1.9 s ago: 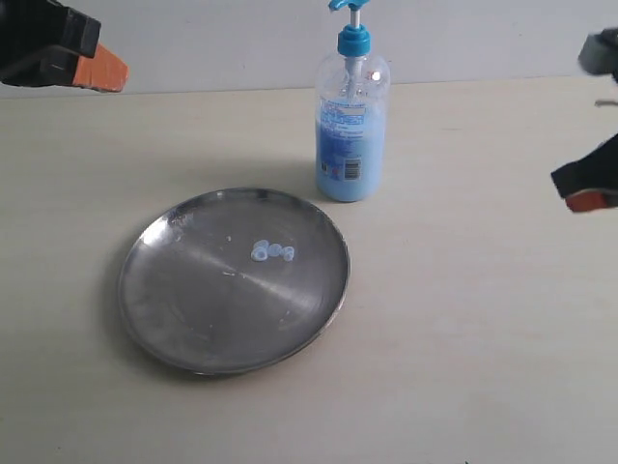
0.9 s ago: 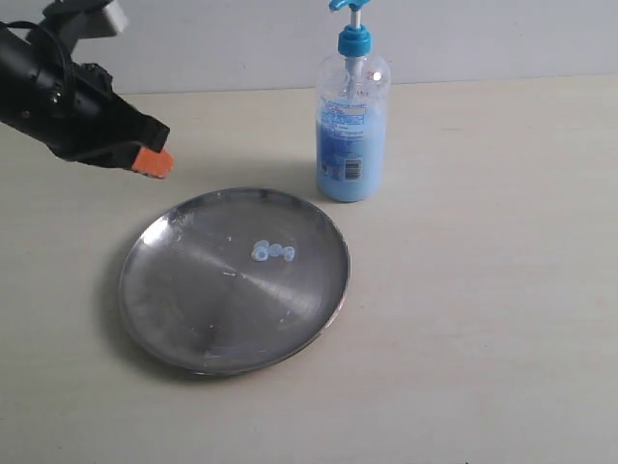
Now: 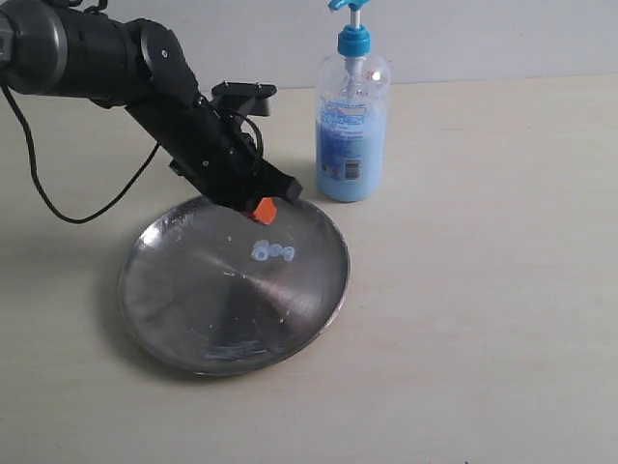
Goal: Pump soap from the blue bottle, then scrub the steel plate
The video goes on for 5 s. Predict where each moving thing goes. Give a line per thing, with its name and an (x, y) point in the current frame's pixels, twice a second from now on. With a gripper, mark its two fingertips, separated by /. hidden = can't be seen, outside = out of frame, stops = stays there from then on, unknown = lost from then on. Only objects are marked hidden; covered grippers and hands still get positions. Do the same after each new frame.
robot's left gripper: (277, 215)/(277, 216) (272, 248)/(273, 248) (269, 242)/(269, 242) (272, 261)/(273, 261) (283, 251)/(284, 252) (263, 245)/(263, 245) (286, 262)/(287, 262) (303, 252)/(304, 252) (270, 245)/(271, 245) (261, 256)/(261, 256) (294, 265)/(294, 265)

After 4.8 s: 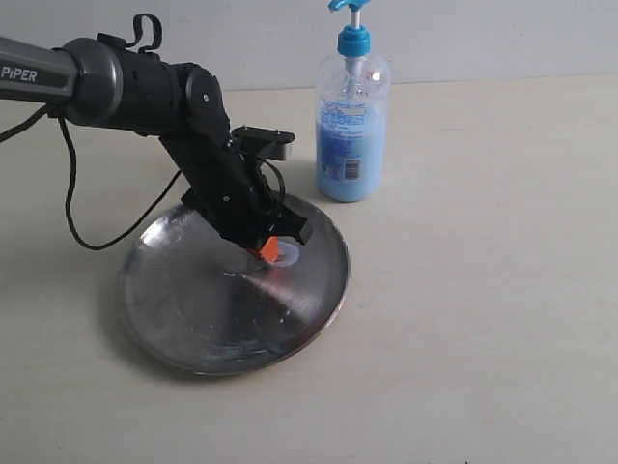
robot's left gripper: (277, 265)/(278, 265) (298, 262)/(299, 262) (262, 238)/(263, 239) (262, 247)/(262, 247) (292, 270)/(293, 270) (294, 258)/(295, 258) (291, 239)/(292, 239) (298, 256)/(299, 256) (311, 260)/(312, 260) (294, 245)/(295, 246) (251, 241)/(251, 241)

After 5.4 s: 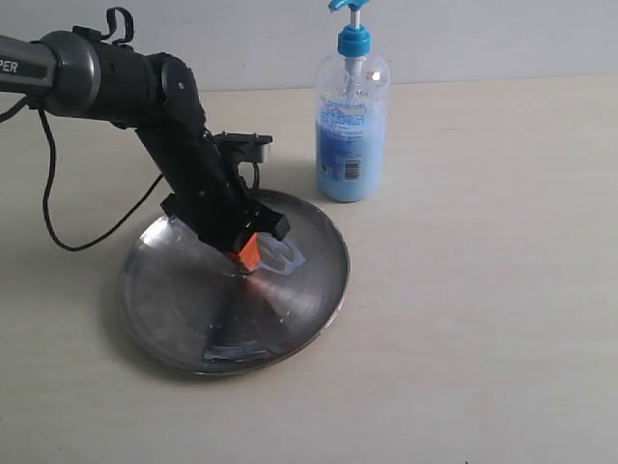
robot's left gripper: (252, 271)/(253, 272) (300, 288)/(301, 288) (258, 240)/(259, 240) (262, 258)/(263, 258) (295, 280)/(296, 281) (286, 166)/(287, 166) (197, 63)/(198, 63) (107, 32)/(108, 32) outside outside outside

